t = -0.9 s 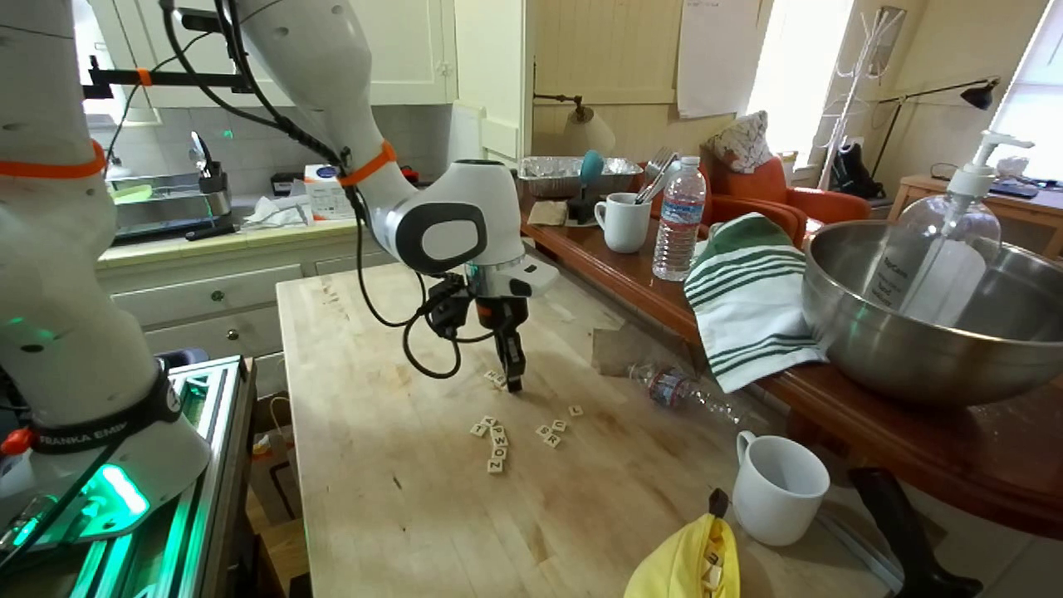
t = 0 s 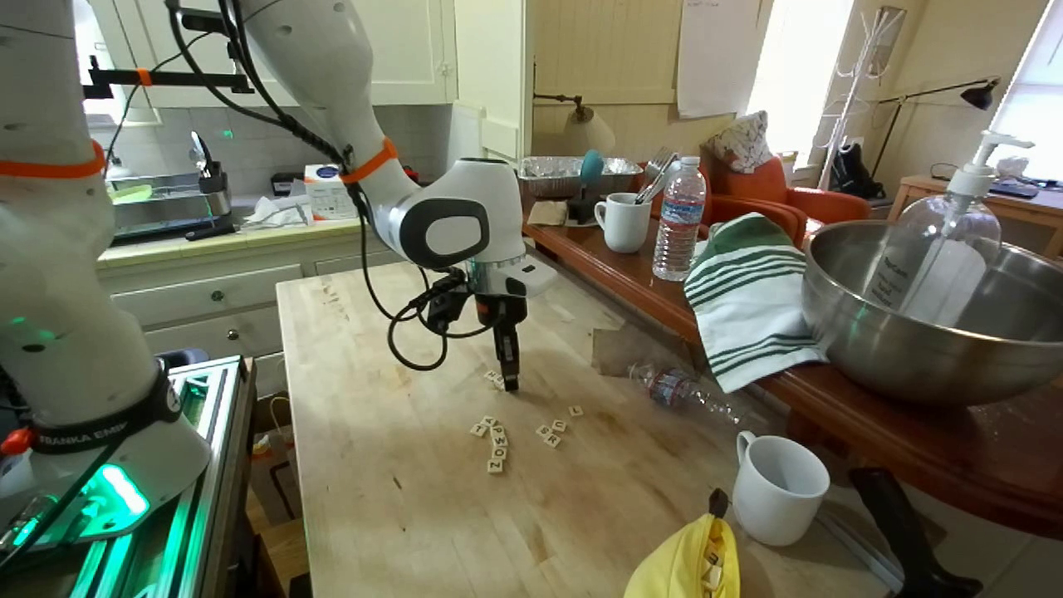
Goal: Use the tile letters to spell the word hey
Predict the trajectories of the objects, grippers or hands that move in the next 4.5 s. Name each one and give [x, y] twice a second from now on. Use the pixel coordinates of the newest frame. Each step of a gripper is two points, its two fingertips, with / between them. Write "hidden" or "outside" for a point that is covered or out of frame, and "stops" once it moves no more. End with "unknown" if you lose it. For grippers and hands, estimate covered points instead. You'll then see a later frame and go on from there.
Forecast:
gripper: [512, 388]/[512, 388] [512, 388]/[512, 388] [512, 387]/[512, 387] [512, 386]/[512, 386] [515, 381]/[515, 381] [516, 369]/[516, 368] [515, 357]/[503, 340] [517, 351]/[487, 329] [519, 344]/[483, 326] [518, 341]/[480, 323]

